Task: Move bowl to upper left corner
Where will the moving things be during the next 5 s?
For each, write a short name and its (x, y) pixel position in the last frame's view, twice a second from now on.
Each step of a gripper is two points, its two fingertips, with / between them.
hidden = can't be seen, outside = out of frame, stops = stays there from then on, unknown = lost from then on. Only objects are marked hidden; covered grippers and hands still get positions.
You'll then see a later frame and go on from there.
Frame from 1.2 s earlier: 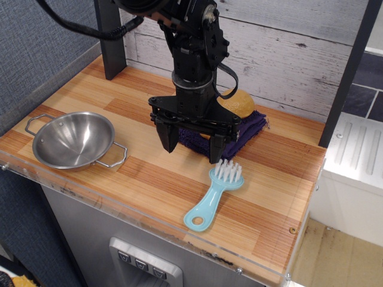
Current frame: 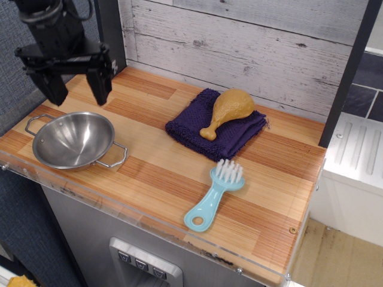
silver metal bowl with handles: (74, 141) (75, 140) (81, 135) (99, 121) (88, 134) (79, 137) (73, 132) (85, 101) (110, 93) (109, 94) (107, 95)
black robot gripper: (59, 105)/(102, 105) (74, 132)/(116, 133) (103, 142)/(144, 141) (116, 137)/(145, 141) (116, 142)/(130, 144) (107, 135)/(115, 135) (92, 120)/(99, 118) (108, 96)/(115, 95) (137, 93)/(144, 93) (126, 90)/(145, 89) (114, 98)/(145, 99)

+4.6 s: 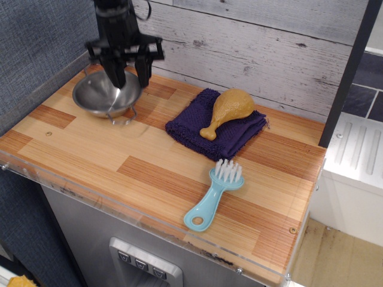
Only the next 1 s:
black robot gripper: (120, 88)/(144, 87) (113, 100)/(145, 103) (105, 112)/(145, 118)

